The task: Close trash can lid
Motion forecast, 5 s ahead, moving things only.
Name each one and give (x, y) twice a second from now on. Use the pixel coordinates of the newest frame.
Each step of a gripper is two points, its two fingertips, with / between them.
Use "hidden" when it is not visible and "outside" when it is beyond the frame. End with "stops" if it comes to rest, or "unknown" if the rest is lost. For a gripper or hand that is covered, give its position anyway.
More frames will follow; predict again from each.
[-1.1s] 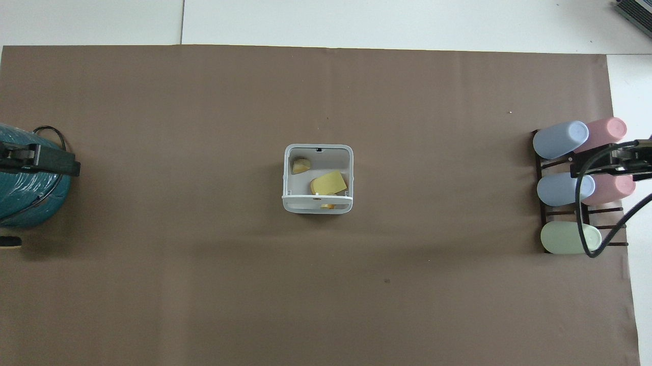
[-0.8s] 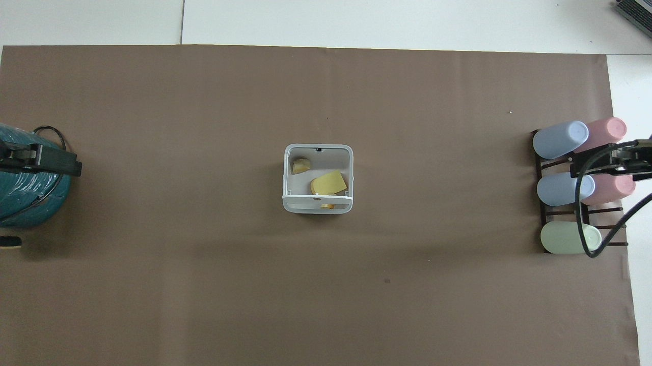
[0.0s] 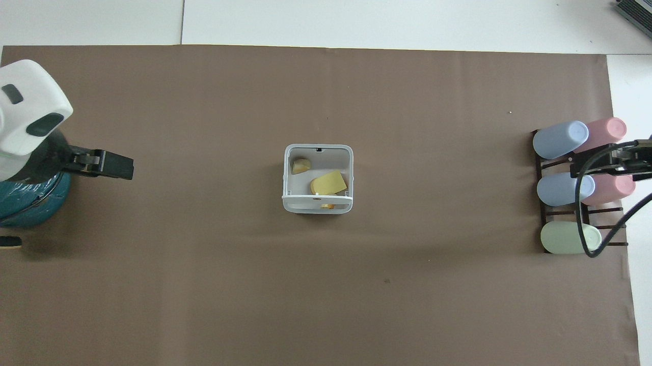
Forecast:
white trash can lid: (318, 202) (318, 202) (318, 202) (318, 202) (318, 198) (318, 187) (318, 179) stops
robot's left gripper: (129, 171)/(72, 166) (216, 201)/(183, 193) (275, 218)/(268, 216) (311, 210)/(311, 210) (320, 195)/(320, 195) (317, 172)/(317, 172) (313, 153)/(312, 153) (318, 141)/(318, 141) (308, 151)/(307, 151) (255, 147)/(248, 148) (164, 131)/(116, 130)

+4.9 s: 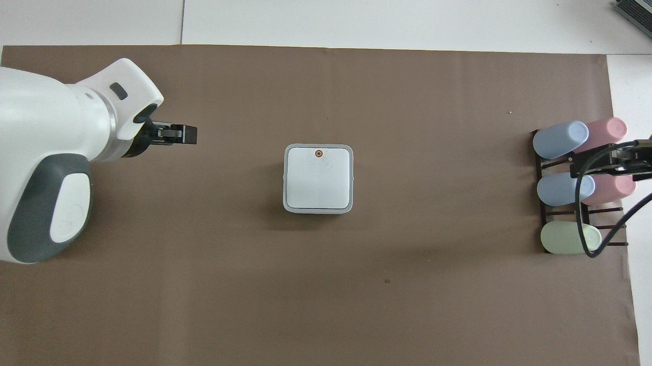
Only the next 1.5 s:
robot's left gripper: (191, 135)/(155, 133) (99, 138)/(43, 137) (54, 146)/outside (56, 161)/outside

